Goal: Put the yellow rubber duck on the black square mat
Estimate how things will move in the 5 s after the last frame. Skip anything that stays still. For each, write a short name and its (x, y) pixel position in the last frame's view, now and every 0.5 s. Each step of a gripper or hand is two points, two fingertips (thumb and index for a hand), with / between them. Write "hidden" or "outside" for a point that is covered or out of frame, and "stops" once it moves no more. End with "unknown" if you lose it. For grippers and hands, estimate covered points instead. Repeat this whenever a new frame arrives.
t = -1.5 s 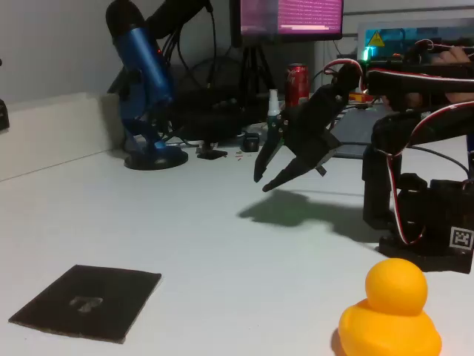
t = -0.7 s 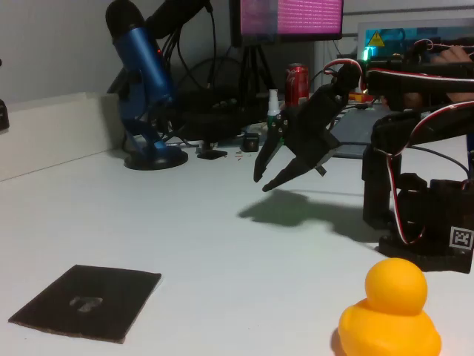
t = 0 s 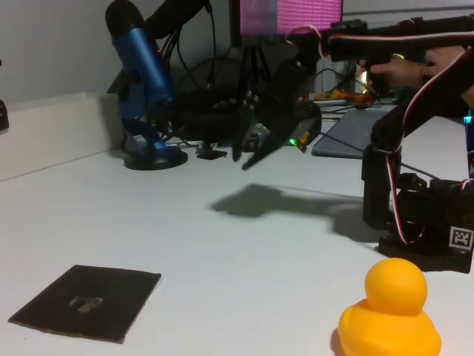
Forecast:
hand on the left: (371, 68)/(361, 73) (357, 66)/(346, 65) (343, 64)/(332, 58) (361, 55)/(346, 54) (379, 46)/(360, 50) (384, 46)/(367, 54) (390, 48)/(377, 56) outside outside outside outside
hand on the right: (447, 44)/(427, 54) (446, 34)/(423, 44) (446, 23)/(418, 35) (435, 57)/(420, 68) (425, 91)/(422, 102) (426, 91)/(422, 102) (429, 90)/(423, 102) (430, 93)/(422, 107) (430, 98)/(420, 113) (430, 101)/(418, 116) outside
gripper: (240, 170)/(236, 166) (187, 122)/(184, 118) (165, 137)/(162, 133) (195, 142)/(190, 140) (222, 151)/(216, 151) (243, 154)/(222, 156) (243, 158)/(195, 162) (266, 178)/(228, 192) (320, 186)/(304, 212) (336, 211)/(330, 250) (367, 230)/(379, 279)

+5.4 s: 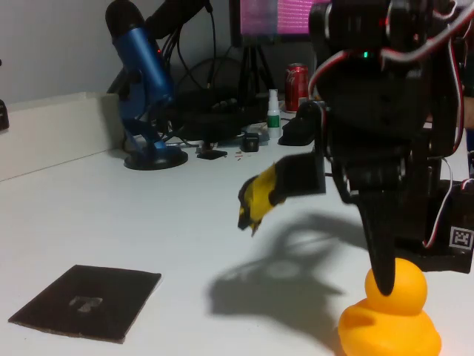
yellow rubber duck: (390, 317) (390, 317) (390, 317) (390, 317) (389, 314) (387, 309) (385, 305) (383, 302) (380, 301) (356, 293) (253, 246)
gripper: (371, 233)/(385, 284) (373, 243)/(387, 298) (396, 247)/(422, 303) (397, 247)/(423, 303) (385, 246)/(406, 302) (383, 248)/(402, 305) (383, 249)/(396, 289) (382, 249)/(389, 270) (381, 249)/(388, 269) (376, 250)/(383, 269) (273, 208)/(265, 217)

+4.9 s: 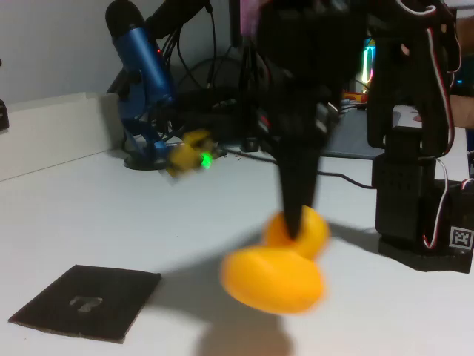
yellow rubber duck: (276, 263) (164, 176) (123, 161) (100, 166) (106, 203) (111, 232) (116, 246) (120, 260) (119, 266) (114, 268) (111, 268)
hand on the left: outside outside outside (371, 42)/(363, 47) (369, 57)/(362, 61) (373, 65)/(366, 68) (374, 69)/(367, 70) (374, 73)/(368, 73) (376, 63)/(369, 64) (377, 42)/(369, 46) (374, 28)/(366, 33)
gripper: (298, 223)/(294, 236) (207, 157)/(188, 155) (176, 146)/(153, 141) (138, 149)/(115, 142) (145, 196)/(124, 195) (153, 211)/(130, 211) (164, 243)/(142, 247) (165, 244)/(143, 248) (169, 252)/(120, 264) (159, 226)/(105, 232) (140, 128)/(100, 114)

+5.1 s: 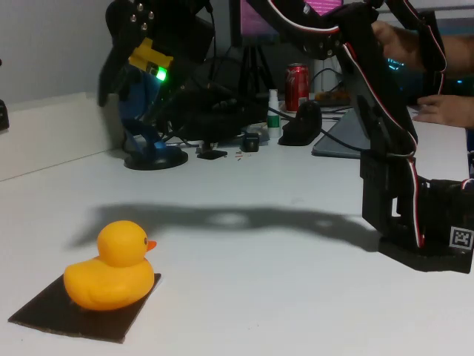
hand on the left: (372, 27)/(364, 32) (363, 25)/(357, 30) (354, 15)/(353, 26) (387, 9)/(382, 12) (412, 3)/(403, 2) (407, 7)/(395, 9) (406, 32)/(391, 36) (405, 57)/(387, 63) (397, 75)/(380, 82) (393, 86)/(379, 91) (393, 87)/(381, 92)
hand on the right: (418, 100)/(417, 109) (418, 101)/(418, 109) (418, 101)/(418, 109) (420, 101)/(418, 110) (421, 101)/(418, 111) (421, 101)/(418, 110) (420, 100)/(418, 110) (420, 99)/(418, 110) (421, 105)/(416, 115) (421, 109)/(415, 117) (421, 111)/(415, 118)
gripper: (140, 125)/(114, 116) (145, 118)/(137, 115) (162, 96)/(161, 96) outside outside outside (310, 26)/(310, 25) (294, 105)/(293, 104) (286, 144)/(286, 143) (289, 164)/(289, 163) (289, 164)/(288, 163)

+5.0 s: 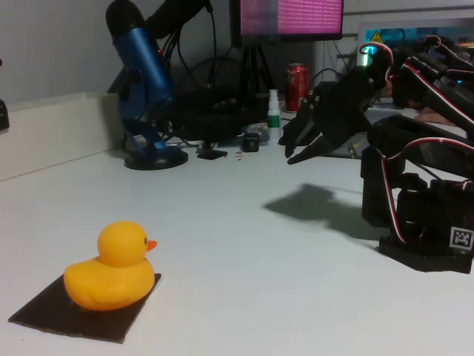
hand on the left: (393, 87)/(381, 92) (393, 87)/(381, 92) (393, 87)/(381, 92) (393, 87)/(381, 92) (393, 87)/(381, 92) (393, 87)/(381, 92) (394, 89)/(383, 93) (395, 91)/(385, 95) (397, 93)/(388, 98) (399, 94)/(391, 100) (399, 95)/(392, 102)
hand on the right: (421, 111)/(415, 118) (421, 111)/(415, 118) (421, 111)/(415, 118) (420, 109)/(414, 116) (419, 108)/(413, 115) (452, 66)/(439, 75) (462, 56)/(444, 63) (462, 56)/(443, 62) (463, 56)/(443, 62) (463, 55)/(443, 63) outside
gripper: (289, 164)/(288, 163) (289, 164)/(289, 163) (289, 164)/(289, 163) (289, 164)/(289, 163) (289, 164)/(289, 163) (289, 164)/(289, 163) (289, 164)/(289, 163) (296, 179)/(295, 178) (298, 185)/(297, 184) (292, 184)/(291, 183) (292, 185)/(291, 184)

